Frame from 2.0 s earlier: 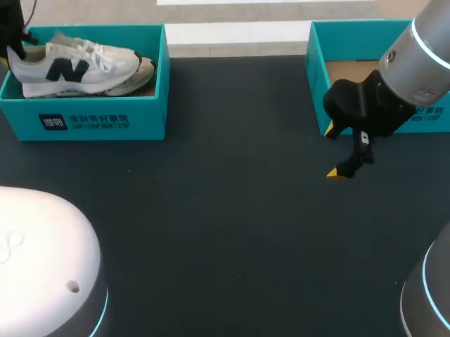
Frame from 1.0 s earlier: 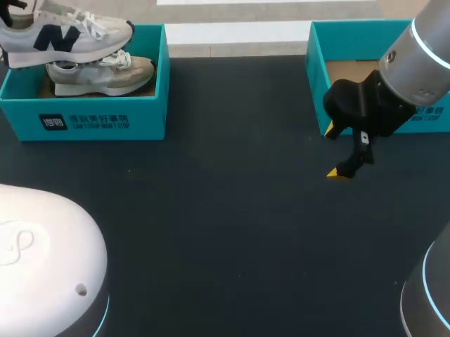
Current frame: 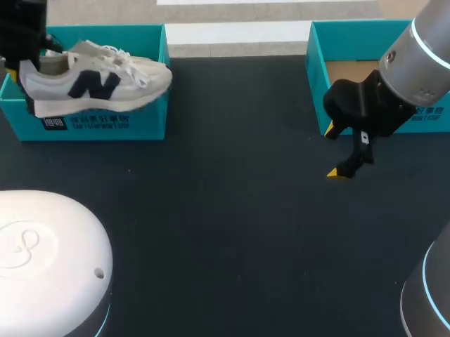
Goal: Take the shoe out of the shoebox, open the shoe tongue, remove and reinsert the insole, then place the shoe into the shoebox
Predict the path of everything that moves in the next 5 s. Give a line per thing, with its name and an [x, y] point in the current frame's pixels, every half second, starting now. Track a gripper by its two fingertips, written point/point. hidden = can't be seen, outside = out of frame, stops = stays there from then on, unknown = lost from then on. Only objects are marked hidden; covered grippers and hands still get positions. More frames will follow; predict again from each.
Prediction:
white sneaker with black N logo: [95, 81] [141, 123] [166, 150] [174, 161] [196, 185] [221, 204] [226, 210] [231, 217] stops
black insole with white logo: hidden hidden [176, 165] [174, 165] [196, 190] [221, 207] [226, 213] [231, 219] stops
robot's left gripper: [26, 85]/[19, 83] [71, 123]/[64, 121] [102, 152]/[96, 150] [101, 154]/[94, 151] [123, 187]/[117, 185] [150, 203]/[144, 201] [166, 211]/[160, 209] [166, 220]/[160, 218] [175, 221]/[160, 217] [189, 214]/[151, 205] [182, 192]/[141, 193]

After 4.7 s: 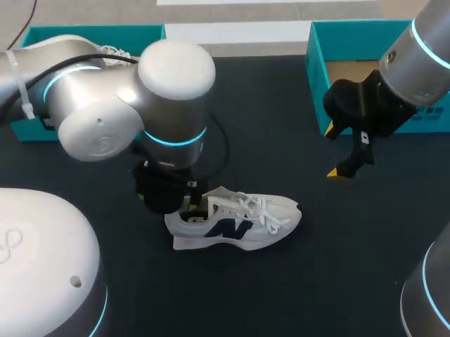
robot's left gripper: [188, 207]/[149, 200] [167, 188]/[126, 194] [150, 186]/[111, 199] [125, 183]/[90, 207] [105, 186]/[74, 215] [81, 181]/[62, 216] [78, 183]/[65, 219] [91, 198]/[82, 233] [118, 204]/[114, 239] [146, 209]/[144, 244] [149, 210]/[147, 244]

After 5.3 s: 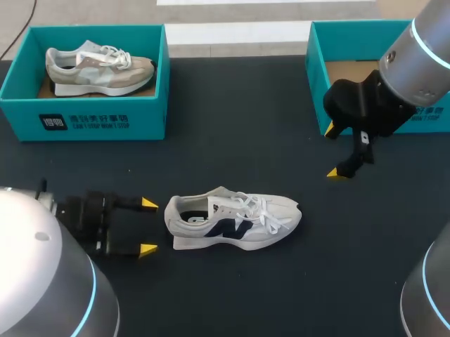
robot's left gripper: [156, 213]/[155, 248] [165, 209]/[167, 243] [174, 211]/[174, 244] [180, 211]/[181, 244] [184, 211]/[186, 244] [186, 210]/[187, 243] [192, 208]/[193, 241] [194, 211]/[195, 239] stops
robot's right gripper: [332, 178]/[329, 142] [332, 179]/[329, 142] [332, 179]/[329, 142] [332, 179]/[329, 142] [332, 179]/[329, 142] [332, 179]/[329, 142] [332, 179]/[329, 142] [332, 179]/[329, 142] [332, 179]/[329, 142] [313, 170]/[319, 136] [263, 173]/[290, 147]

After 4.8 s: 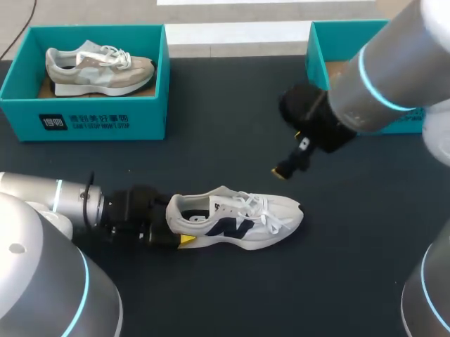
robot's right gripper: [279, 175]/[299, 144] [251, 167]/[284, 145] [235, 168]/[274, 158] [213, 189]/[254, 188] [201, 195]/[242, 192] [204, 203]/[244, 199] [201, 209]/[240, 204] [213, 216]/[250, 209] [230, 207]/[248, 201] [238, 214]/[239, 214] [268, 202]/[269, 202]

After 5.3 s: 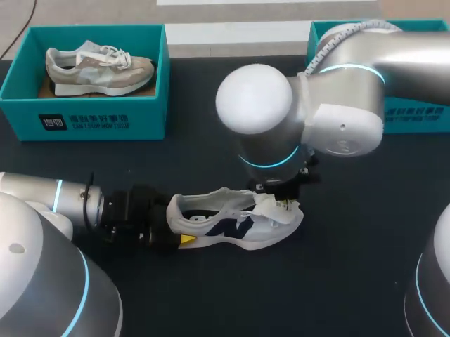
robot's right gripper: [287, 202]/[288, 202] [293, 210]/[297, 210] [252, 195]/[285, 193] [200, 183]/[238, 168] [202, 186]/[208, 179] [204, 192]/[204, 192] [210, 209]/[210, 209] [219, 218]/[219, 214] [220, 226]/[222, 211] [221, 226]/[221, 225] [222, 207]/[222, 206]

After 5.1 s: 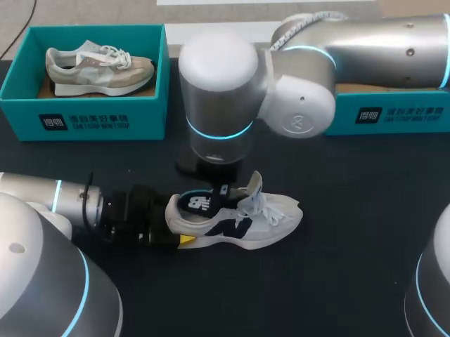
black insole with white logo: [231, 211] [217, 199] [205, 199] [203, 199] [203, 199] [203, 199] [203, 199] [203, 199] [194, 184] [182, 143] [178, 130]
robot's right gripper: [223, 200]/[223, 200] [213, 184]/[213, 184] [196, 188]/[196, 188] [191, 196]/[199, 178] [185, 195]/[198, 168] [194, 198]/[197, 177] [187, 194]/[186, 185] [180, 198]/[178, 193] [170, 182]/[170, 181] [163, 128]/[163, 127] [162, 113]/[163, 112]

